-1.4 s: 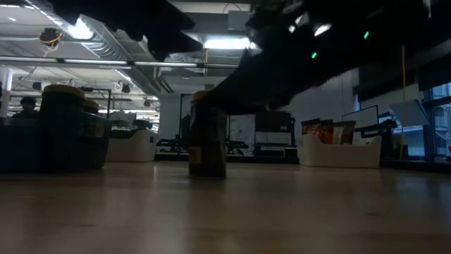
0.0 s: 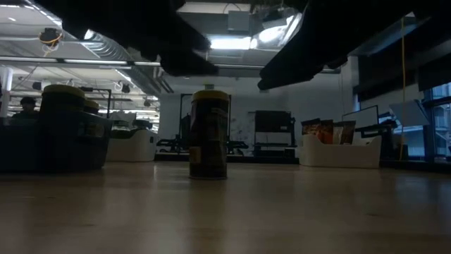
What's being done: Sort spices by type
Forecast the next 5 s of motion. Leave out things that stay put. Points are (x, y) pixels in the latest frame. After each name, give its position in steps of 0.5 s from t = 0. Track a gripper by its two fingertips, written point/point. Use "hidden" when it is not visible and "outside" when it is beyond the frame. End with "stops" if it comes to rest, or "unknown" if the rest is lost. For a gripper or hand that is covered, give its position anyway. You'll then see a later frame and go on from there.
yellow-lidded spice canister: (209, 135) (209, 135) (209, 135) (209, 135) (208, 135) (197, 122) (167, 84) (118, 61) (87, 60) (62, 65) (50, 83)
robot's left gripper: (219, 70)/(213, 50) (227, 103)/(222, 91) (225, 107)/(221, 96) (232, 120)/(227, 111) (225, 122)/(222, 115) (222, 113)/(219, 107) (184, 68)/(180, 57) (133, 45)/(132, 34) (105, 49)/(102, 36) (84, 51)/(78, 36) (74, 78)/(74, 69)

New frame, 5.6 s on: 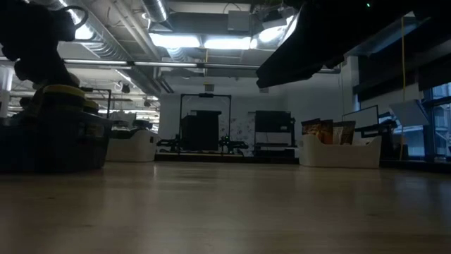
yellow-lidded spice canister: (47, 102) (44, 119) (44, 124) (44, 129) stops
robot's left gripper: (72, 94)/(74, 86) (68, 108)/(68, 102) (71, 109)/(72, 105) (69, 112)/(71, 107) (76, 84)/(74, 73) (111, 16)/outside outside (171, 6)/outside (169, 12)/outside stops
robot's right gripper: (257, 76)/(259, 85) (258, 76)/(259, 86) (258, 76)/(259, 86) (257, 74)/(258, 85) (257, 74)/(258, 85) (260, 74)/(259, 87) (319, 33)/(302, 56) outside/(414, 20) outside outside outside

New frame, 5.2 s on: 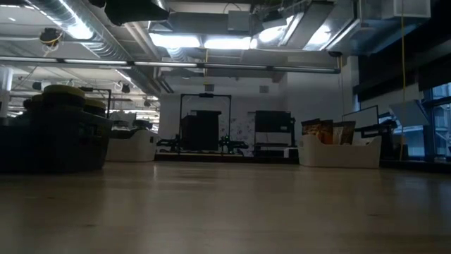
glass jar of dark herbs: hidden hidden hidden hidden hidden (287, 73) (269, 85) (247, 99) (238, 116) (229, 133) (228, 138)
robot's left gripper: (169, 14)/outside (168, 16)/outside (168, 16)/outside (168, 16)/outside (167, 23)/(166, 9) (196, 76)/(197, 73) (218, 98)/(218, 98) (223, 118)/(223, 118) (222, 126)/(222, 126) (201, 116)/(201, 116) (203, 112)/(202, 111)
robot's right gripper: outside outside outside outside outside/(447, 60) (314, 54)/(313, 64) (272, 75)/(272, 80) (249, 80)/(252, 84) (232, 94)/(237, 96) (222, 117)/(228, 116) (227, 107)/(233, 107)

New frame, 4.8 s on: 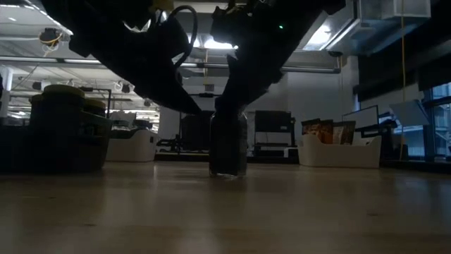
glass jar of dark herbs: (228, 138) (228, 138) (228, 138) (228, 138) (228, 138) (210, 110) (193, 83) (175, 56) (135, 82) (121, 107) (121, 116)
robot's left gripper: (202, 114)/(201, 114) (218, 91)/(217, 83) (234, 69)/(235, 52) (240, 109)/(241, 100) (246, 112)/(248, 104) (245, 113)/(247, 108) (228, 71)/(232, 64) (179, 40)/(188, 37) (139, 66)/(151, 69) (122, 90)/(135, 93) (120, 103)/(133, 103)
robot's right gripper: (219, 117)/(226, 117) (267, 59)/(266, 69) (314, 93)/(318, 90) (311, 115)/(317, 111) (308, 113)/(315, 109) (303, 108)/(311, 105) (294, 114)/(302, 106) (260, 109)/(273, 98) (255, 115)/(273, 110) (254, 114)/(272, 110) (252, 112)/(270, 109)

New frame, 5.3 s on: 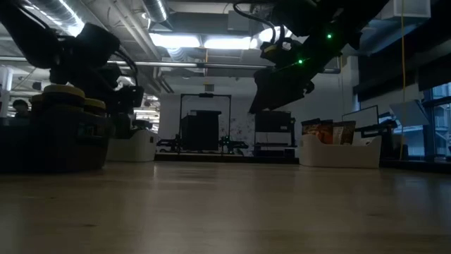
glass jar of dark herbs: (121, 121) (121, 130) (121, 134) (120, 137) stops
robot's left gripper: (120, 111)/(132, 112) (120, 122)/(133, 123) (119, 120)/(132, 122) (119, 119)/(135, 120) (125, 99)/(143, 100) (160, 67)/(169, 57) (176, 51)/(177, 39) (170, 26)/(165, 8) (165, 6)/outside (165, 0)/outside outside
robot's right gripper: (252, 112)/(270, 109) (252, 112)/(270, 109) (252, 112)/(270, 109) (252, 112)/(270, 109) (252, 112)/(270, 109) (252, 112)/(270, 109) (245, 109)/(263, 110) (248, 45)/(255, 63) outside/(382, 31) outside outside

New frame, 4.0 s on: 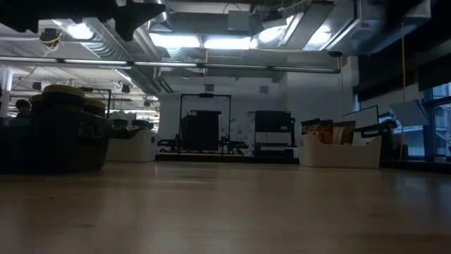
brown seasoning packet: hidden hidden hidden hidden hidden hidden hidden hidden hidden (337, 62) (340, 80)
robot's left gripper: (165, 6)/outside (165, 0)/outside outside stops
robot's right gripper: outside/(382, 31) outside outside outside outside outside outside outside (359, 63)/(360, 63) (333, 69)/(334, 69) (340, 82)/(341, 81)

